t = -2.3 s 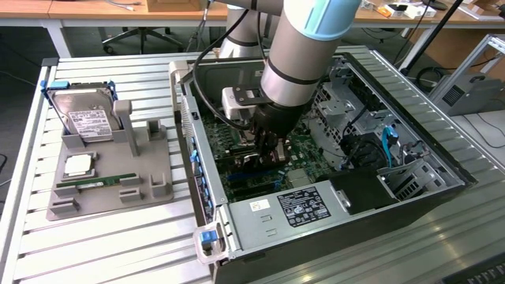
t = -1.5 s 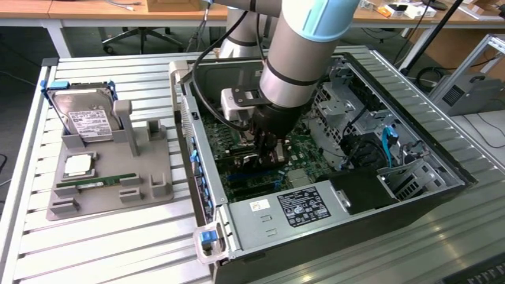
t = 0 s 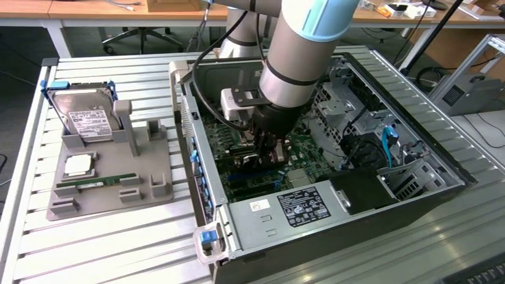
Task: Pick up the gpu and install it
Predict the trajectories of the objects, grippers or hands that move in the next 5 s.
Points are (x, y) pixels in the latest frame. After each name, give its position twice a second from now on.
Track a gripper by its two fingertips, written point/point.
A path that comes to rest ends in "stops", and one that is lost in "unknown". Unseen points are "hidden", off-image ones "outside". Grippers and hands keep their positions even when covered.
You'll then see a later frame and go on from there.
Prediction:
gripper: (255, 157)/(257, 164) (255, 157)/(257, 164) (255, 155)/(258, 165) (256, 148)/(260, 159) (258, 141)/(262, 151) (259, 136)/(263, 147) stops

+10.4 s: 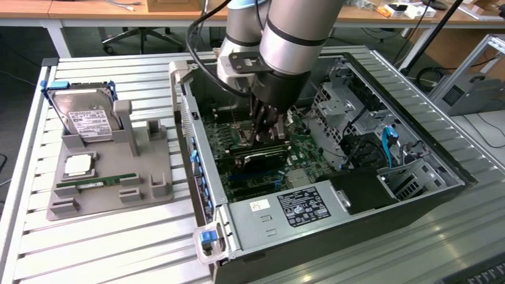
gripper: (256, 142)/(256, 142) (254, 144)/(254, 144) (254, 145)/(254, 146) (253, 147)/(253, 147) (252, 147)/(253, 147) (251, 149)/(251, 149) stops

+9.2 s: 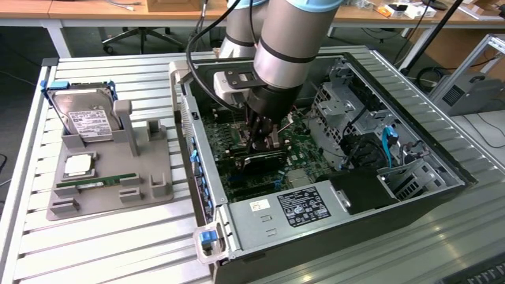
gripper: (252, 149)/(252, 149) (252, 149)/(252, 149) (252, 149)/(252, 149) (251, 146)/(254, 152) (251, 144)/(254, 153) (251, 145)/(254, 154) (251, 147)/(255, 156) stops

